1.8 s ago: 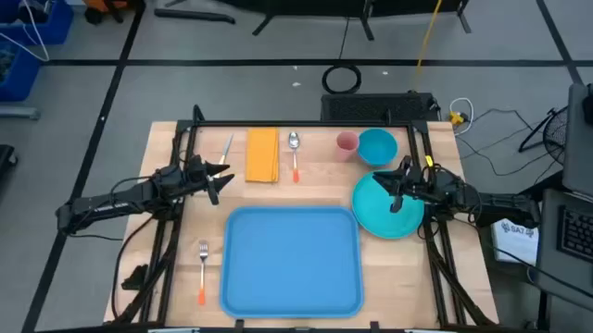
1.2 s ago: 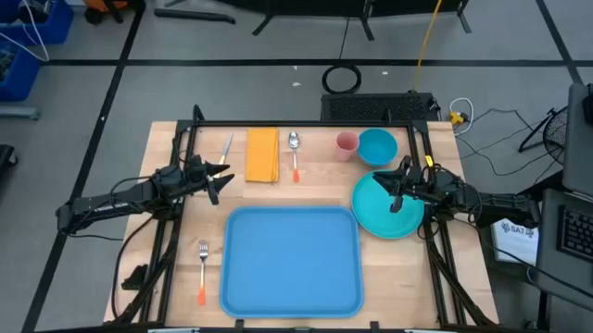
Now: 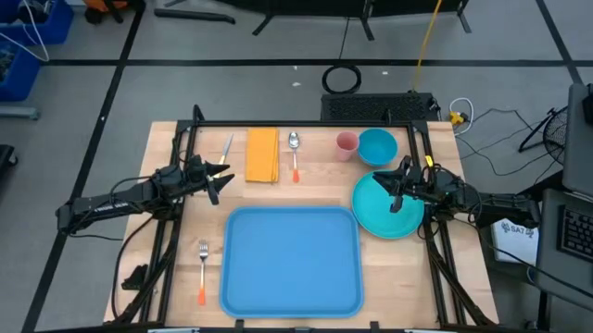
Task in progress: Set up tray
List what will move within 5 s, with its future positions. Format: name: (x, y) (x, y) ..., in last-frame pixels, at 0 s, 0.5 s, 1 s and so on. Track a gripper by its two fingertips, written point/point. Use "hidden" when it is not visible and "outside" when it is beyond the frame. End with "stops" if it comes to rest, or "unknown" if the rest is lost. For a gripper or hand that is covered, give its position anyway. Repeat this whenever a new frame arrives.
robot's right gripper: (374, 175)/(375, 173) (374, 175)/(375, 173) (374, 175)/(375, 173) (374, 175)/(375, 173) (374, 175)/(375, 173) (375, 174)/(376, 172) (383, 163)/(383, 161) (368, 131)/(371, 129) (363, 121)/(365, 120) (352, 134)/(359, 129) (353, 140)/(361, 134)

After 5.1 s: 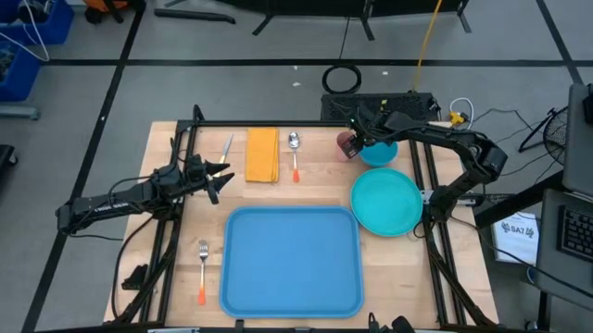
pink cup: (347, 145) (343, 147) (329, 154) (331, 181) (332, 209) (336, 219) stops
robot's right gripper: (354, 141)/(361, 135) (353, 137)/(354, 137) (331, 144)/(331, 144) (334, 196)/(334, 196) (337, 208)/(337, 208) (338, 209)/(340, 207) (337, 205)/(341, 199) (362, 196)/(366, 191) (380, 234)/(385, 230) (375, 236)/(379, 232) (368, 230)/(368, 230)

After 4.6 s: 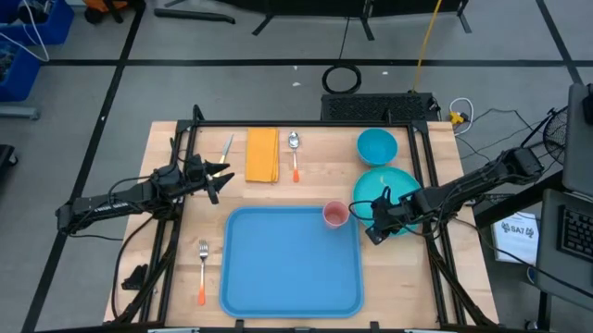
teal plate: (387, 202) (382, 197) (377, 192) (369, 186) (354, 174) (336, 163) (305, 184) (296, 240) (315, 268) (326, 269) (330, 270)
robot's right gripper: (375, 233)/(379, 230) (367, 228)/(367, 228) (364, 216)/(364, 216) (361, 202)/(361, 202) (357, 196)/(357, 196) (350, 183)/(350, 183) (318, 212)/(318, 212) (307, 271)/(307, 271) (325, 300)/(325, 300) (330, 302)/(330, 302) (330, 307)/(330, 304)

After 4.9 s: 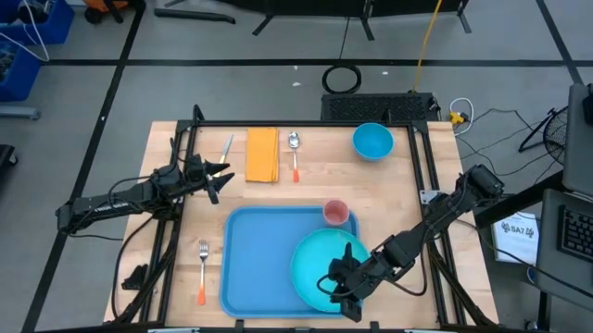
blue bowl: (372, 142) (372, 142) (372, 142) (372, 142) (372, 142) (372, 142) (371, 139) (366, 133) (352, 173) (336, 223) (327, 261)
robot's right gripper: (331, 302)/(332, 299) (326, 313)/(325, 308) (328, 248)/(329, 244) (354, 155)/(357, 152) (354, 146)/(359, 142) (350, 152)/(356, 147) (355, 147)/(358, 145) (352, 147)/(352, 147) (340, 179)/(340, 179) (329, 267)/(329, 267) (328, 287)/(328, 287)

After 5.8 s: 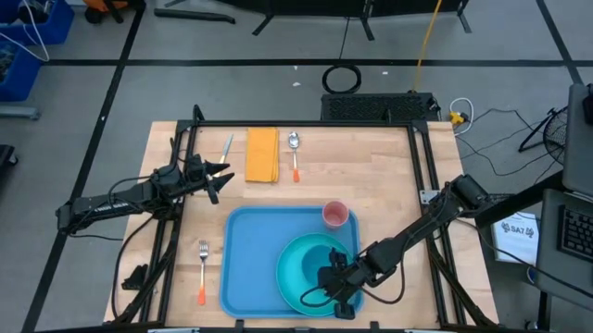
robot's left gripper: (230, 165)/(234, 174) (230, 165)/(234, 174) (230, 165)/(234, 174) (230, 165)/(234, 174) (230, 165)/(234, 174) (230, 165)/(234, 173) (228, 163)/(233, 171) (232, 172)/(236, 175) (231, 180)/(237, 179) (238, 176)/(246, 176) (247, 176)/(255, 177)
robot's right gripper: (326, 295)/(326, 293) (328, 303)/(328, 297) (328, 292)/(326, 283) (371, 200)/(372, 193) (381, 189)/(381, 182) (375, 185)/(375, 178) (372, 181)/(373, 174) stops

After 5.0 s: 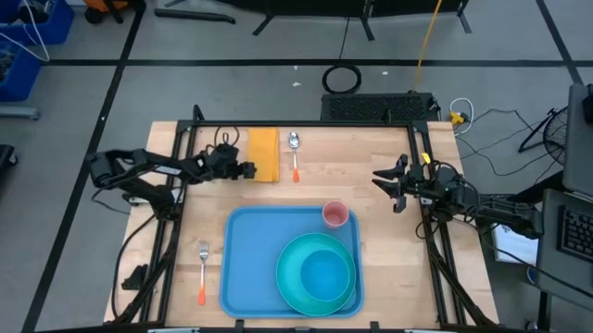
folded orange napkin: (263, 154) (266, 155) (267, 167) (264, 196) (257, 223) (257, 245) (256, 260) stops
robot's left gripper: (247, 176)/(255, 177) (253, 179)/(255, 179) (261, 186)/(261, 186) (253, 208)/(253, 208) (243, 240)/(243, 240) (245, 272)/(245, 272) (241, 283)/(242, 283) (244, 279)/(246, 281) (221, 279)/(225, 280) (196, 270)/(200, 270) (201, 271)/(206, 271)

